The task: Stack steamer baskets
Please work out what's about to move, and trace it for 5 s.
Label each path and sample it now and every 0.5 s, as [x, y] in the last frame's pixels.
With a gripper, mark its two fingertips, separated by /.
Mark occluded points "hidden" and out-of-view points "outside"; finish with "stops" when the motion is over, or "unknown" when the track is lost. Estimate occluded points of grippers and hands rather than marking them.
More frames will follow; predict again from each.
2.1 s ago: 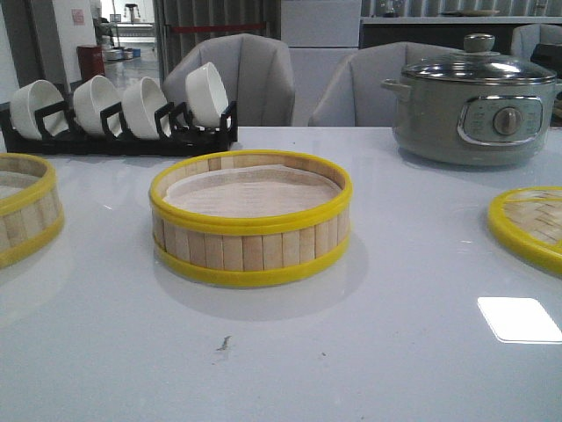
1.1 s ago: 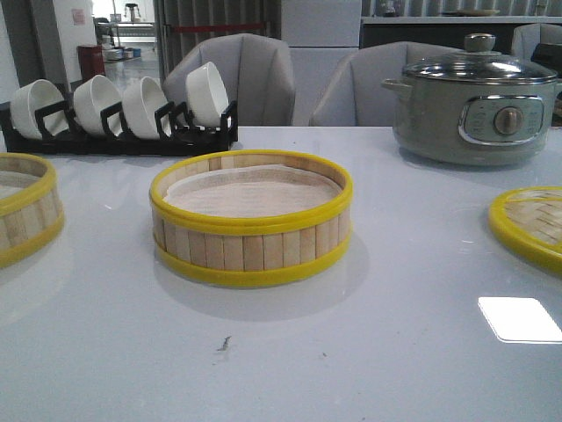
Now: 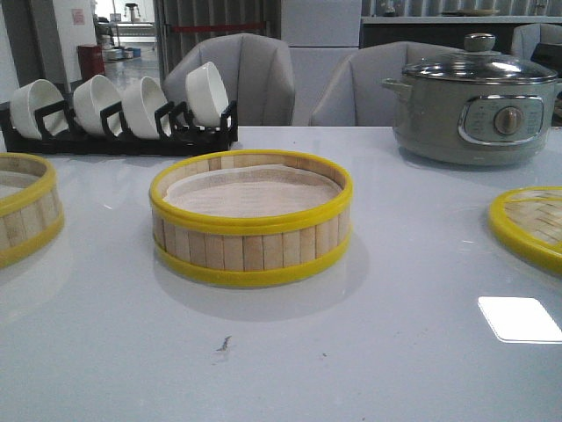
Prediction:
bamboo steamer basket with yellow rims: [25, 209] [25, 209] [25, 209] [99, 188] [175, 167] [251, 146] [252, 151] [249, 158] [248, 163] stops
left gripper: outside [0, 154]/[45, 169] [22, 198]/[68, 215] [122, 176]/[161, 191] [223, 153]/[255, 166] [323, 129]/[349, 141] [326, 138]/[350, 150] [325, 149]/[348, 161] [324, 152]/[349, 164] [324, 140]/[359, 154] [324, 127]/[369, 144]

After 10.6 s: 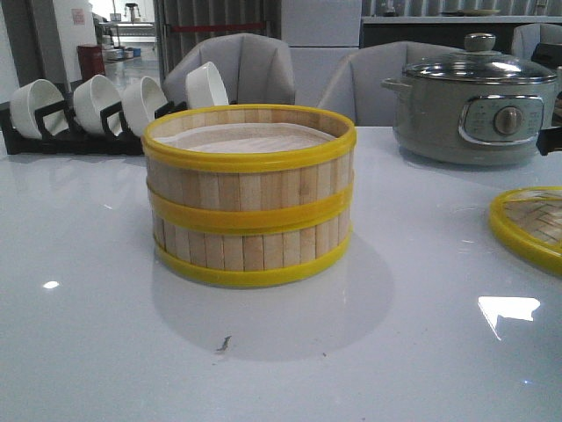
woven steamer lid with yellow rim: [532, 227] [530, 226] [486, 88] [266, 68] [251, 95] [247, 120] [248, 122] stops
right gripper: outside outside [478, 55]/[505, 49] [260, 32]/[288, 29] [243, 59]/[270, 55] [235, 84]/[262, 80] [235, 88]/[262, 83] [229, 87]/[267, 80] outside outside outside

